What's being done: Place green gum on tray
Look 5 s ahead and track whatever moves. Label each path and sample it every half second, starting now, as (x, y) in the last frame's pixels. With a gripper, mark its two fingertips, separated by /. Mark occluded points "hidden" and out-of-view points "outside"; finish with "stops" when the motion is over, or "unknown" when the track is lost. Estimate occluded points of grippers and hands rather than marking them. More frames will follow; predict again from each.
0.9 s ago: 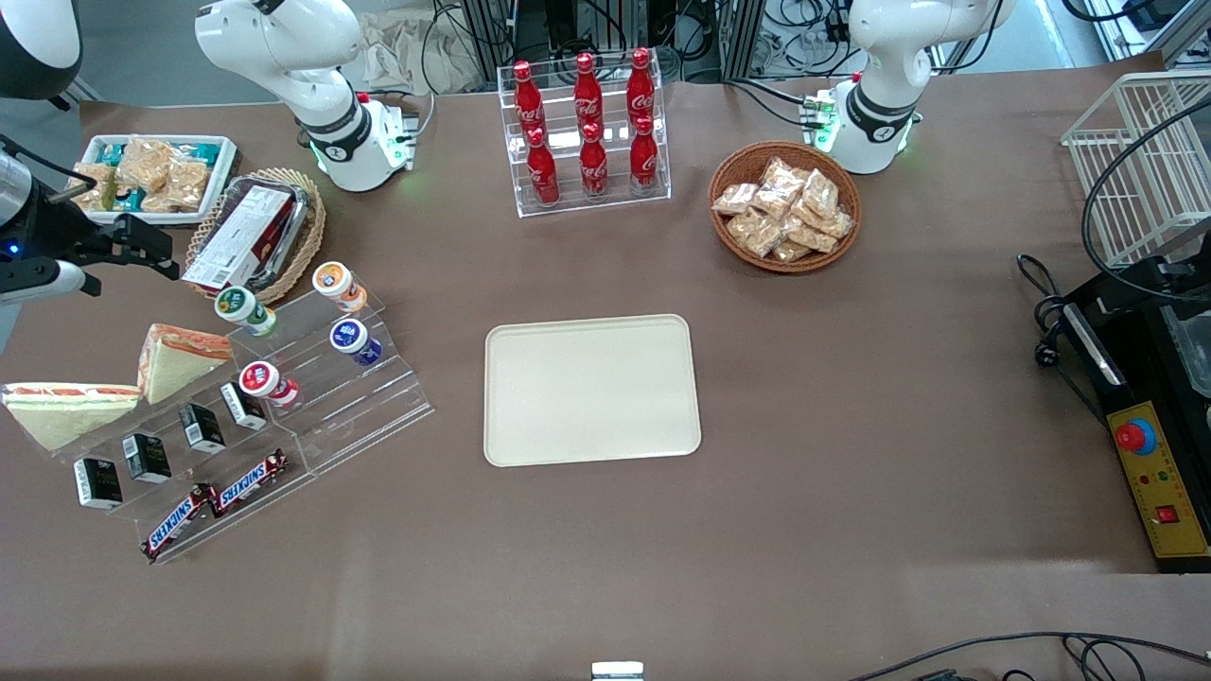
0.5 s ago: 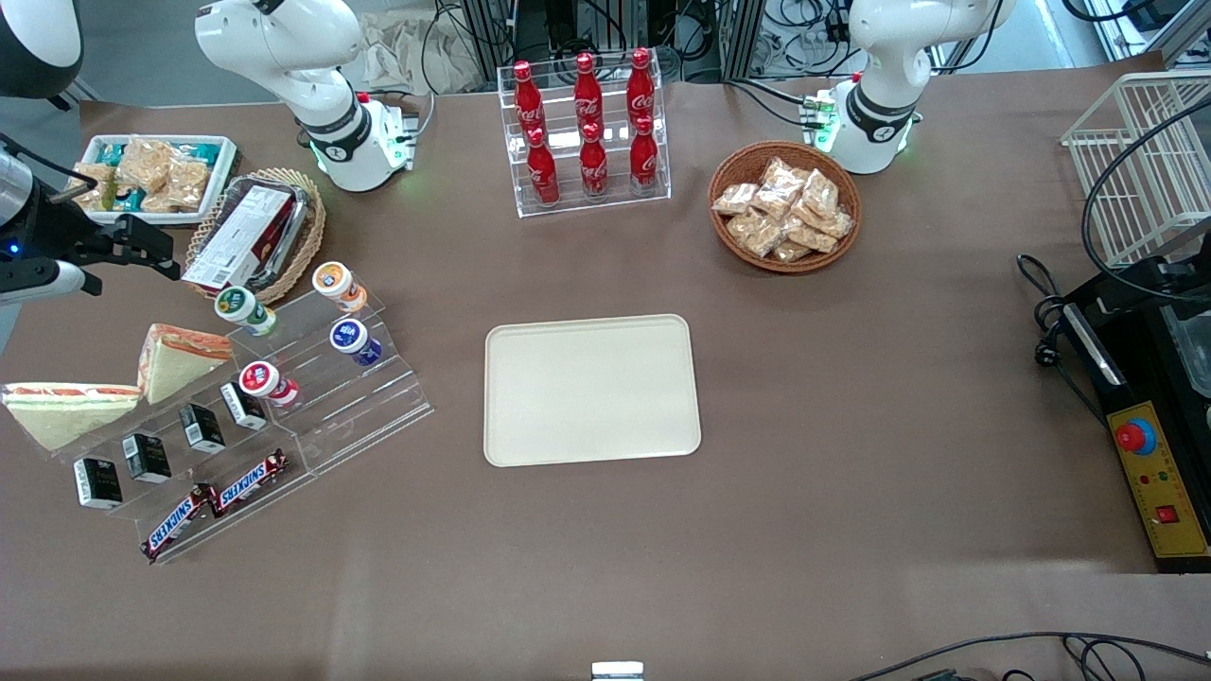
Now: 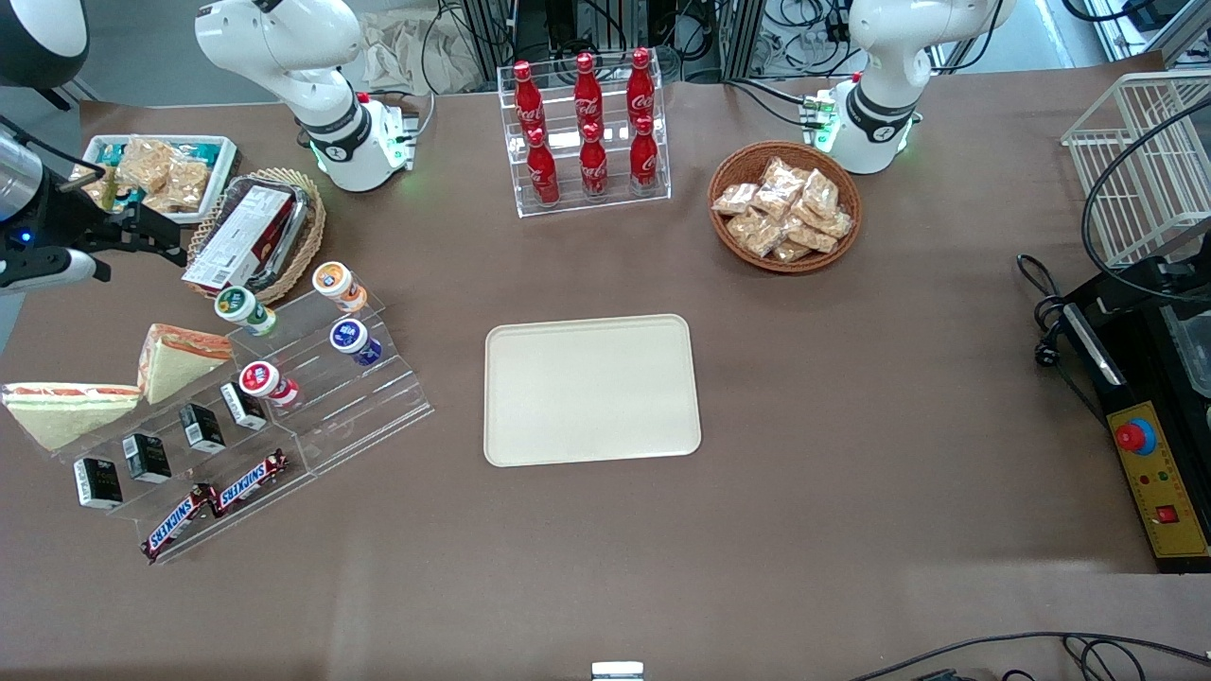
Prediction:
green-lidded gum bottle: (244, 310) (244, 310) (244, 310) (244, 310) (244, 310) (244, 310) (240, 312) (208, 306) (179, 295) (243, 303) (365, 327)
gripper: (113, 275)/(183, 262) (135, 278)/(199, 266) (163, 299)/(221, 288) (191, 311)/(246, 301) (204, 313)/(256, 304) (214, 311)/(263, 303) (224, 312)/(256, 307) (200, 311)/(233, 306) (143, 291)/(179, 286) (236, 277)/(275, 280) (410, 304)/(446, 316)

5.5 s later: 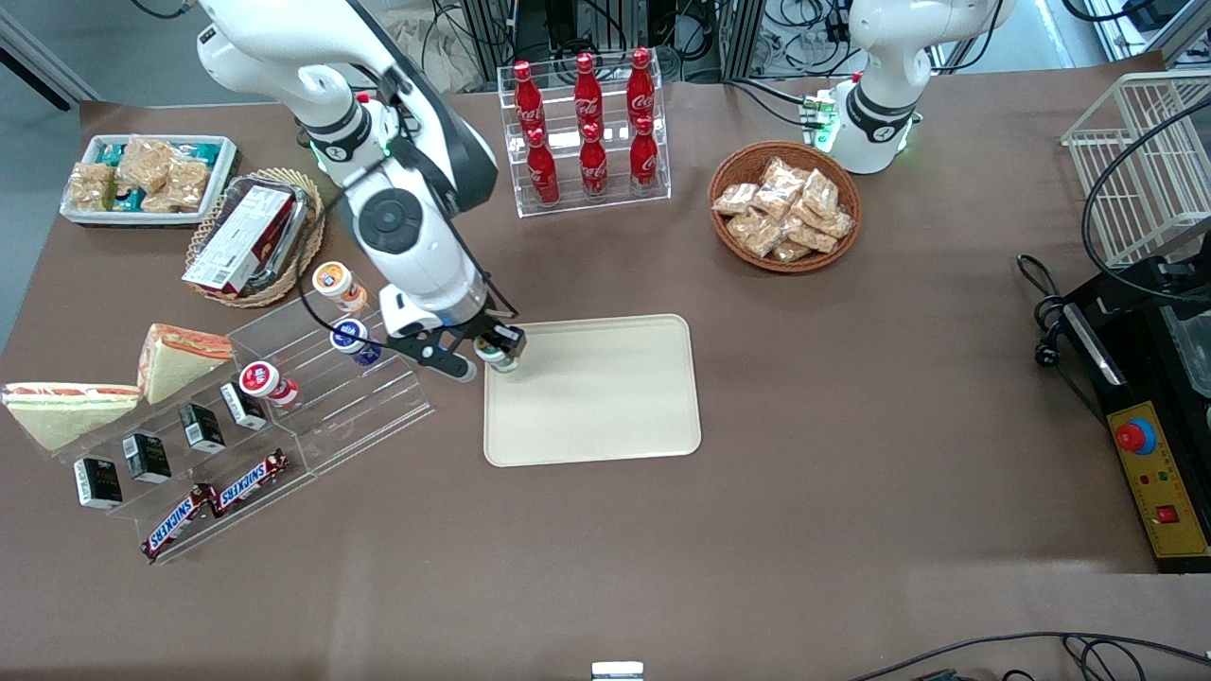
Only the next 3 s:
green-lidded gum bottle: (496, 352) (509, 350) (520, 348) stops
gripper: (485, 343)/(514, 355) (497, 352)/(523, 363) (510, 341)/(538, 354) (501, 338)/(542, 356) (472, 330)/(519, 348) (385, 288)/(447, 298) (219, 322)/(286, 321)

